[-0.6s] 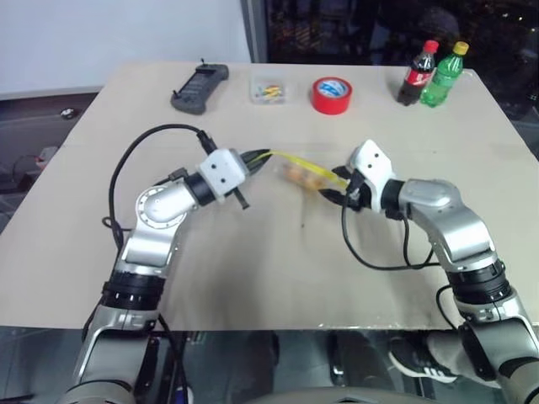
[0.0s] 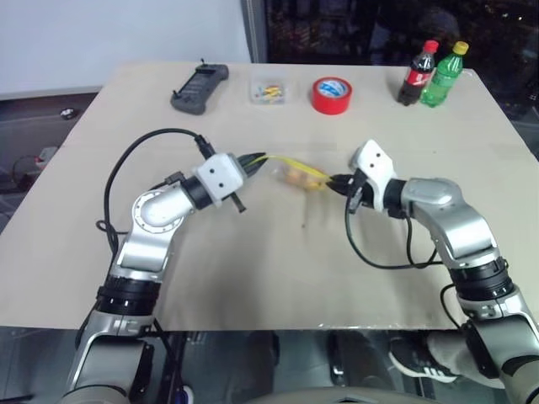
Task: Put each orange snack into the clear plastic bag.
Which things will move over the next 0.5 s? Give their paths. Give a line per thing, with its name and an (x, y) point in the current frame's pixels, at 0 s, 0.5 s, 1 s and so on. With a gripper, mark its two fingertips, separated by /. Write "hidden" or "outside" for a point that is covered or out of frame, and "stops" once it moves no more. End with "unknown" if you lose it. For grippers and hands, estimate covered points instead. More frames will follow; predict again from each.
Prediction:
clear plastic bag with yellow zipper: (300, 173) (318, 151)
orange snack: (295, 176) (315, 151)
orange snack: (313, 182) (336, 156)
left gripper: (268, 157)/(266, 153) (286, 135)/(284, 131)
right gripper: (326, 183)/(329, 178) (354, 148)/(357, 143)

